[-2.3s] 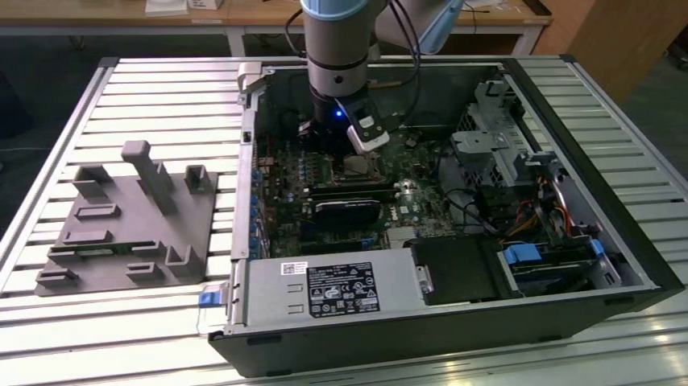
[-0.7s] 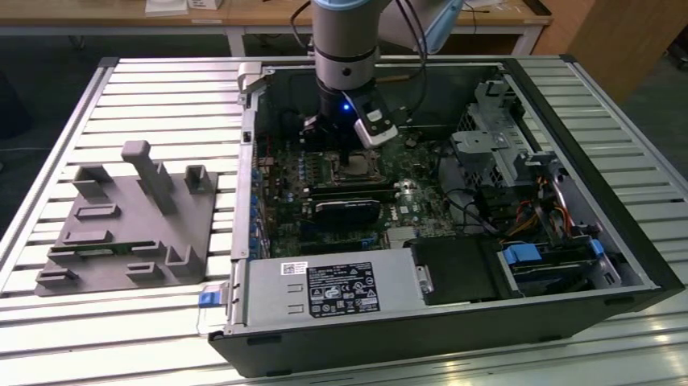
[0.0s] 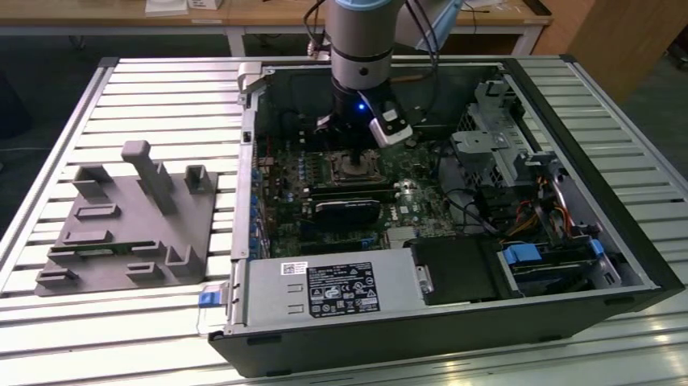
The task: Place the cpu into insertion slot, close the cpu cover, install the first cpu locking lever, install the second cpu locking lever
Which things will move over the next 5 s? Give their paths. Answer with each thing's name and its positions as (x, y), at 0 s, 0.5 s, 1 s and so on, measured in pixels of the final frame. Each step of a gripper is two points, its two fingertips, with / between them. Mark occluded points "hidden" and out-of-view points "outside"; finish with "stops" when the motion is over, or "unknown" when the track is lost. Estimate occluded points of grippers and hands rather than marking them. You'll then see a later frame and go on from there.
gripper: (356, 166)/(355, 166) (356, 164)/(356, 164) (357, 160)/(356, 160) (357, 157)/(357, 157) (357, 157)/(357, 157) (357, 157)/(357, 157) (355, 157)/(355, 157) (352, 157)/(351, 157) (347, 157)/(347, 157) (340, 158)/(340, 158) (334, 158)/(333, 158)

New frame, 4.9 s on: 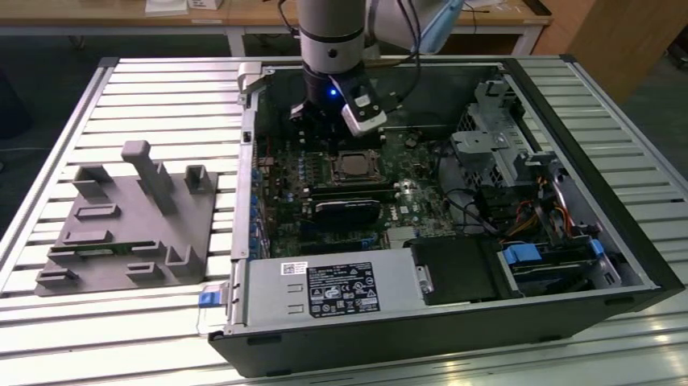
gripper: (335, 158)/(335, 158) (330, 158)/(329, 158) (326, 159)/(326, 159) (323, 157)/(323, 157) (319, 155)/(319, 155) (316, 151)/(316, 151) (313, 146)/(313, 146) (312, 143)/(311, 143) (312, 143)/(312, 143) (317, 143)/(316, 143) (323, 142)/(323, 142)

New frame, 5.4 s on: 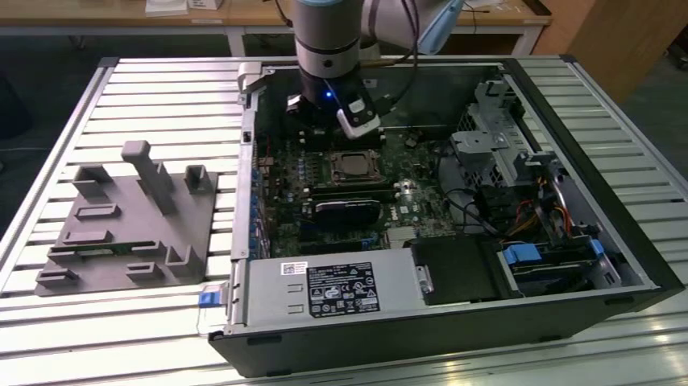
gripper: (330, 142)/(330, 142) (339, 142)/(339, 142) (342, 142)/(341, 142) (342, 143)/(342, 143) (344, 146)/(343, 146) (347, 147)/(347, 147) (351, 147)/(351, 147) stops

